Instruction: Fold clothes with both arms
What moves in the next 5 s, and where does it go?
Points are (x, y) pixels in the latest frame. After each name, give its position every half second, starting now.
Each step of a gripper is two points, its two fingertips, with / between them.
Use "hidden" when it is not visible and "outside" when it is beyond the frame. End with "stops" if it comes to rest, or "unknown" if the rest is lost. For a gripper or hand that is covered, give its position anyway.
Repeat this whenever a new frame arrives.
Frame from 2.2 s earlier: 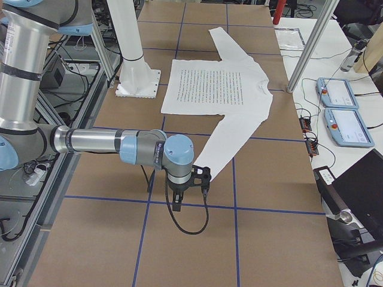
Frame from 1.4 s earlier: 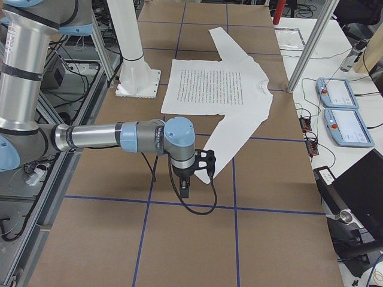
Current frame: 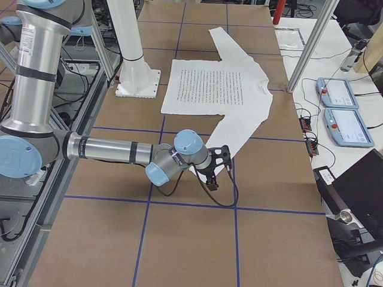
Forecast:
robot's right gripper: (214, 166)/(217, 186) (214, 164)/(215, 181) (210, 166)/(211, 182) (212, 169)/(213, 183) (212, 170)/(212, 183) (210, 171)/(211, 184) (209, 173)/(210, 184) (209, 176)/(209, 183) (210, 174)/(210, 175) (218, 150)/(218, 151) (235, 106)/(235, 106)

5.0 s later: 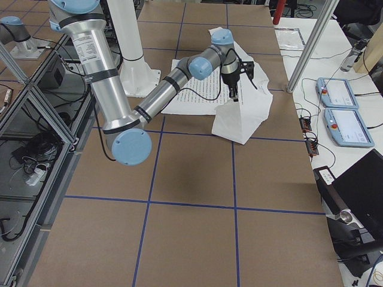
white long-sleeved printed shirt: (223, 91) (222, 88) (221, 84) stops
robot's left gripper: outside outside outside outside outside outside outside outside/(217, 3) (219, 9)/(212, 14) (214, 20)/(207, 25) (213, 25)/(206, 29)
robot's right gripper: (236, 102)/(236, 102) (239, 71)/(239, 72) (248, 51)/(248, 51) (238, 56)/(238, 56) (234, 53)/(233, 53) (240, 44)/(237, 52) (247, 46)/(244, 54) (247, 62)/(248, 72) (233, 85)/(237, 97) (229, 89)/(233, 102) (229, 90)/(233, 103)

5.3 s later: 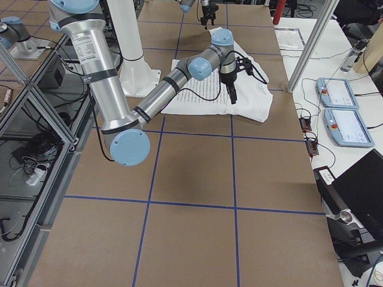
robot's left gripper: (212, 27)/(206, 31) (211, 29)/(206, 32) (211, 30)/(207, 33) (213, 32)/(209, 34) (213, 32)/(210, 34) (213, 31)/(213, 31) (220, 22)/(220, 23) (229, 13)/(229, 13) (239, 16)/(239, 16) (239, 36)/(239, 36) (237, 59)/(237, 59)

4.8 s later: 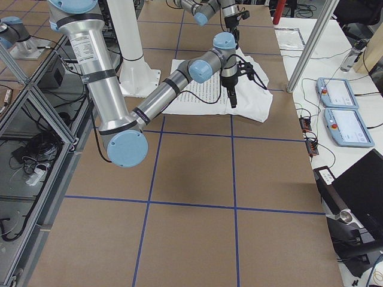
robot's left gripper: (237, 49)/(237, 49) (233, 68)/(233, 68) (221, 81)/(221, 81) (221, 77)/(218, 80) (222, 66)/(217, 71) (225, 53)/(219, 58) (234, 39)/(227, 45) (238, 31)/(230, 37) stops
robot's right gripper: (230, 94)/(234, 107) (231, 96)/(234, 109) (232, 97)/(235, 110) (233, 93)/(236, 106) (231, 91)/(233, 103) (228, 88)/(231, 100) (220, 84)/(223, 94) (221, 75)/(221, 83) (224, 75)/(225, 80) (226, 81)/(226, 85) (224, 83)/(225, 87)

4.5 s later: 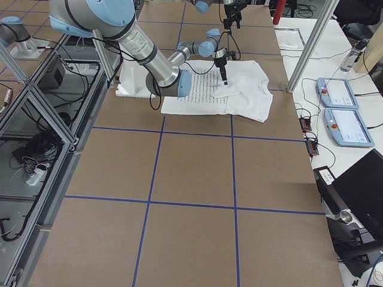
robot's right gripper: (226, 81)/(226, 85) (224, 83)/(225, 87) (224, 86)/(225, 87) (224, 88)/(224, 88) (225, 90)/(225, 90) (225, 86)/(226, 87) (223, 83)/(223, 86) (222, 85)/(222, 88) (222, 87)/(222, 88) (226, 90)/(226, 90) (224, 103)/(224, 103)

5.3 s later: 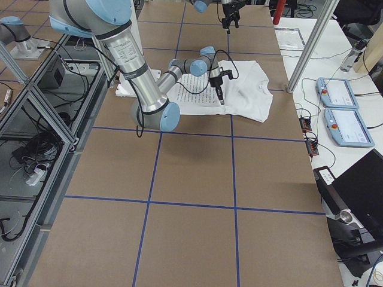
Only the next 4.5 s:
robot's left gripper: (237, 29)/(229, 35) (234, 30)/(227, 35) (213, 35)/(208, 39) (189, 47)/(187, 51) (182, 53)/(181, 58) (179, 57)/(177, 62) (177, 59)/(176, 64) (176, 60)/(175, 64) stops
robot's right gripper: (223, 104)/(223, 105) (222, 88)/(222, 93) (197, 78)/(196, 89) (178, 81)/(175, 92) (174, 89)/(172, 100) stops

